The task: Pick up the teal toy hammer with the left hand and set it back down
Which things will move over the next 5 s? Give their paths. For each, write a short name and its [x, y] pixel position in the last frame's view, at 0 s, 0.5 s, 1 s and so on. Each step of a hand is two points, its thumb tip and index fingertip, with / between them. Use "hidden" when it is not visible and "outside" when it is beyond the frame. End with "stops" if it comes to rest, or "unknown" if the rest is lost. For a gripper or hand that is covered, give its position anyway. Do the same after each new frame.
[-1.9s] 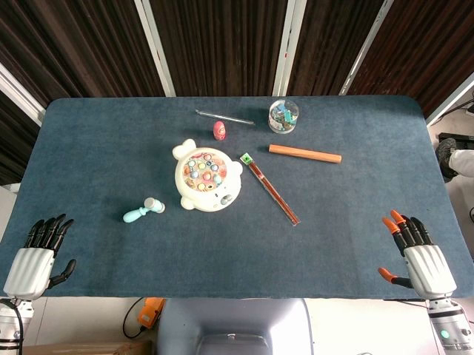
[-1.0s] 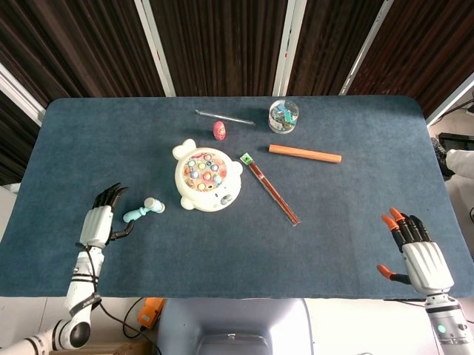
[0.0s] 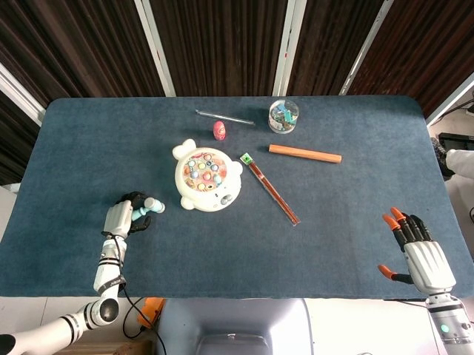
teal toy hammer: [144, 210] [144, 210] [145, 210] [145, 209] [142, 204] [143, 202] [150, 194] [160, 177] [174, 169] [182, 169] [188, 169]
left robot hand: [149, 217]/[147, 197] [149, 216]/[147, 197] [148, 214]/[146, 199] [147, 213]/[144, 201] [142, 208]/[140, 197] [143, 207]/[139, 194] [151, 200]/[146, 187] [161, 184]/[157, 169] [175, 174]/[171, 161] [182, 176]/[179, 163] [189, 173]/[186, 162]

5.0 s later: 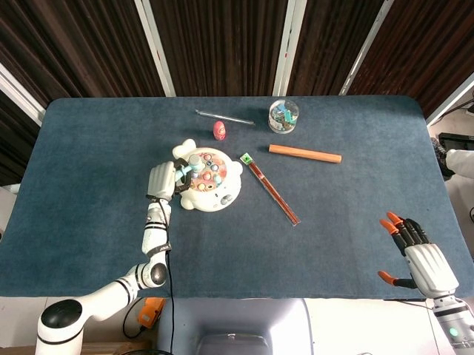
teal toy hammer: [188, 169] [199, 173] [199, 176] [203, 179] [159, 212] [155, 216] [152, 214] stops
left robot hand: [189, 173]/[186, 162] [200, 177]/[197, 166] [200, 181]/[197, 171] [203, 183]/[200, 174] [161, 219]/[159, 206] [156, 223]/[154, 210] [153, 220]/[152, 209] [156, 221]/[154, 210] [157, 223]/[155, 211] [156, 222]/[153, 209] [155, 221]/[150, 208]
right robot hand: [379, 272]/[381, 220] [381, 274]/[382, 221] [381, 274]/[383, 221] [378, 275]/[379, 223] [372, 279]/[370, 227] [372, 278]/[370, 226] [371, 280]/[368, 228] stops

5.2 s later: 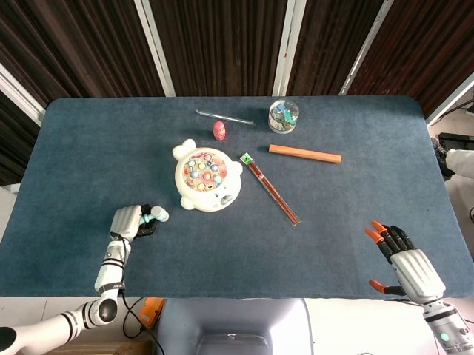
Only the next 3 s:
left robot hand: [155, 221]/[150, 208] [152, 221]/[147, 206] [149, 221]/[145, 197] [147, 220]/[144, 189] [144, 218]/[142, 187] [140, 221]/[141, 188] [110, 251]/[111, 214]

